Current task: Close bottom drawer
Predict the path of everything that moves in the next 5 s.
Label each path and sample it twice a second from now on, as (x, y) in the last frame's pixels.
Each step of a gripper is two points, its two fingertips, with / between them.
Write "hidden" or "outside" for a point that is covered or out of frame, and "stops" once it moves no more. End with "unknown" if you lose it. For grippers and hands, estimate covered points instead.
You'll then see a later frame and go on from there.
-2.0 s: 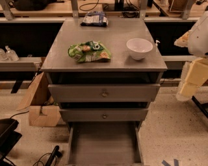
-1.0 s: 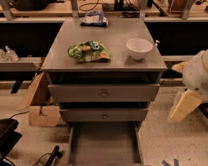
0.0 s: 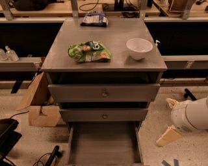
robot gripper: (167, 100)/(157, 145) (163, 105)/(154, 149) (156, 117)/(147, 156) (150, 127)/(141, 159) (145, 138)/(140, 157) (140, 149)/(139, 155) (137, 154)/(137, 156) (133, 163)/(133, 164) outside outside outside

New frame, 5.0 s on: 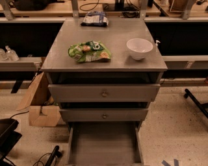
gray drawer with round knob: (105, 145) (105, 144) (105, 144) (105, 143) (104, 142) (104, 141) (104, 139) (104, 138) (104, 136) (104, 134) (104, 133)
robot gripper: outside outside (122, 165)/(122, 165) (121, 165)/(121, 165) (120, 165)/(120, 165) (118, 163)/(118, 165) (117, 159)/(117, 161) (116, 157)/(116, 159) (114, 152)/(114, 154) (114, 149)/(114, 151) (113, 147)/(113, 149)

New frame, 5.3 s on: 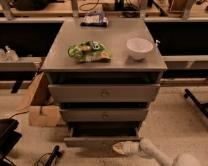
robot gripper: (113, 146)/(113, 148) (113, 145)/(113, 147) (112, 143)/(112, 145) (113, 142)/(111, 151) (114, 142)/(112, 160) (113, 142)/(111, 152) (112, 143)/(111, 148) (112, 145)/(111, 146) (112, 144)/(112, 146) (113, 143)/(113, 145) (113, 139)/(113, 141)

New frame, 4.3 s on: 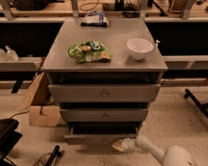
gray drawer with round knob: (104, 131) (104, 130) (104, 129) (104, 128) stops
robot gripper: (113, 144)/(113, 146) (113, 141)/(113, 142) (113, 139)/(113, 141) (115, 137)/(115, 139) (118, 137)/(118, 138) (121, 137)/(121, 139) (125, 138)/(125, 140) (146, 128)/(146, 130) (153, 113)/(152, 115) (159, 102)/(159, 105) (165, 99)/(163, 104)

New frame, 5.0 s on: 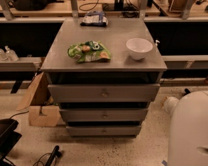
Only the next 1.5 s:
robot gripper: (165, 99)/(163, 104) (176, 103)/(175, 108) (187, 107)/(186, 111) (195, 110)/(194, 113)

